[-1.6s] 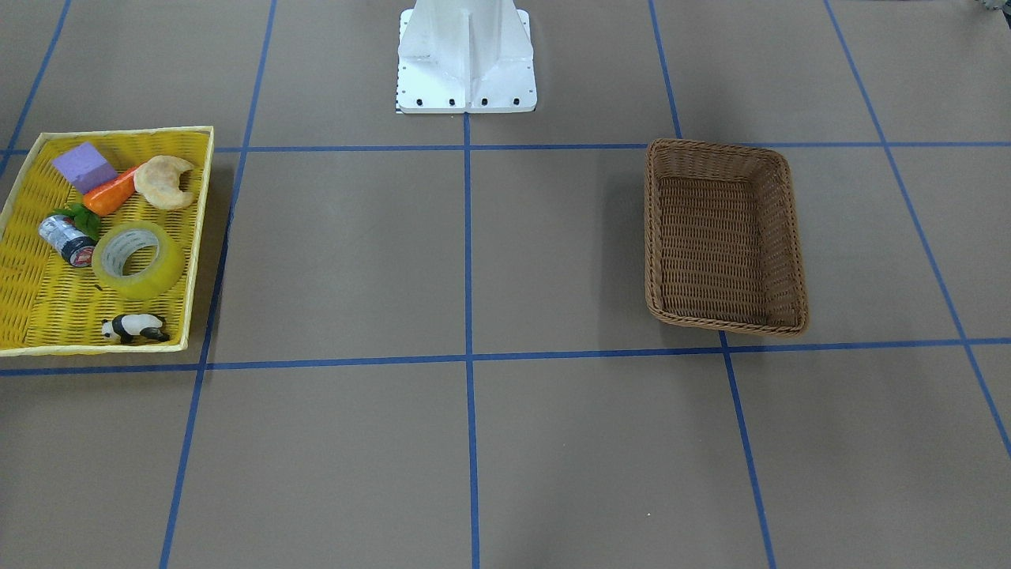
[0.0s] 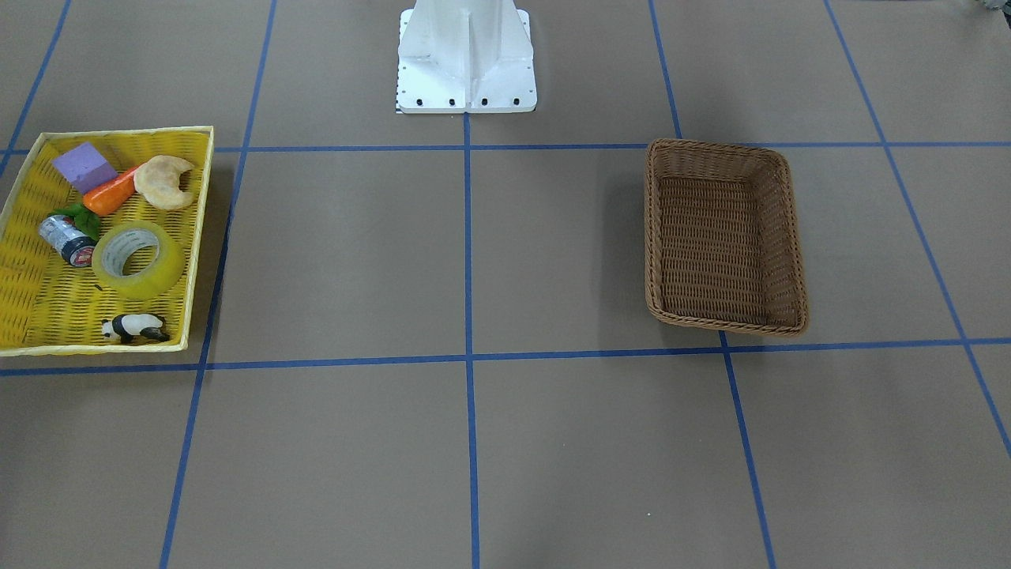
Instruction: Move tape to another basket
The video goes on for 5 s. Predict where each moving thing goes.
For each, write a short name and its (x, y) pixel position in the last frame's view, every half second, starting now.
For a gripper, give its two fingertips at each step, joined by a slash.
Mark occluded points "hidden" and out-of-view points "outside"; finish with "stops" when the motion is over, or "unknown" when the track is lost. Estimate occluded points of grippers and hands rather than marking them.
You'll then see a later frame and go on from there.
yellow tape roll: (137, 259) (137, 259) (137, 259) (135, 258) (132, 257) (130, 256) (118, 271) (207, 271) (327, 266) (432, 258) (479, 239)
robot's left gripper: outside outside outside outside outside outside outside outside outside outside/(993, 194) (920, 239)/(857, 198)
robot's right gripper: outside (21, 274)/outside (107, 254)/(52, 284) (133, 253)/(86, 277) (134, 262)/(113, 273) (113, 268)/(100, 275) (88, 283)/(73, 291) (134, 303)/(118, 312) (291, 293)/(276, 301) (408, 271)/(393, 278) (457, 252)/(442, 259)

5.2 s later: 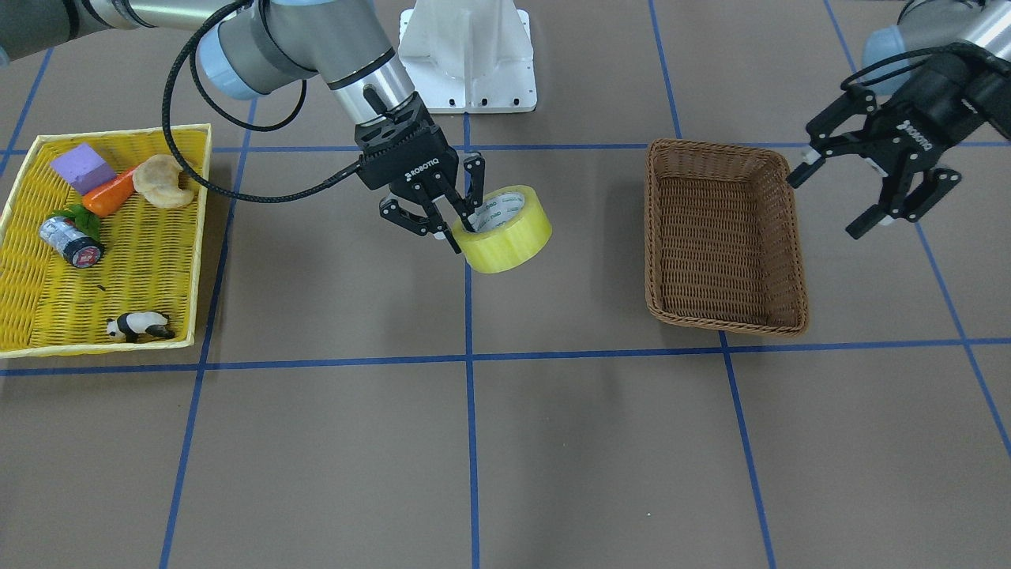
yellow tape roll: (502, 229) (531, 218) (554, 208) (565, 202) (576, 195) (584, 190) (585, 190) (593, 192) (601, 193) (631, 193) (683, 189)
robot's left gripper: (844, 235)/(787, 189) (709, 219)/(660, 165) (661, 208)/(616, 153) (642, 208)/(598, 154) (633, 212)/(589, 158) (611, 206)/(585, 174) (610, 209)/(585, 179) (617, 217)/(592, 188) (626, 212)/(601, 185) (658, 207)/(637, 188) (729, 194)/(714, 178)
robot's right gripper: (476, 243)/(462, 251) (507, 228)/(493, 236) (532, 227)/(518, 236) (548, 217)/(535, 226) (558, 208)/(544, 217) (568, 198)/(544, 216) (577, 169)/(521, 212) (533, 191)/(476, 230) (385, 299)/(318, 319) (184, 361)/(101, 377) outside

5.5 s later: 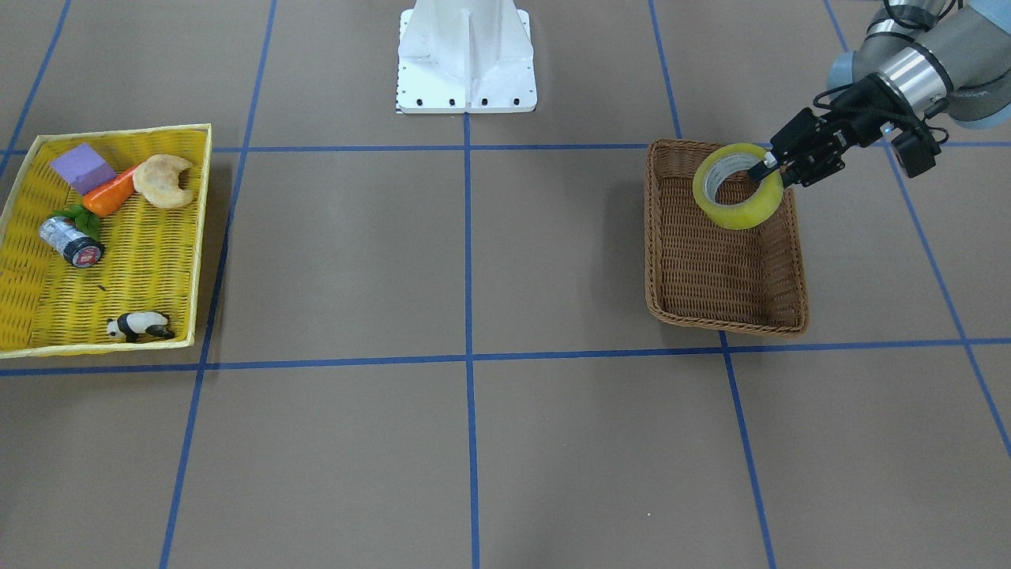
yellow tape roll: (738, 185) (747, 202) (756, 218) (765, 235) stops
robot's left gripper: (764, 194)/(750, 181) (768, 210)/(755, 198) (771, 224)/(757, 214) (800, 238)/(775, 220) (907, 250)/(874, 228) outside/(971, 249) outside outside outside outside outside

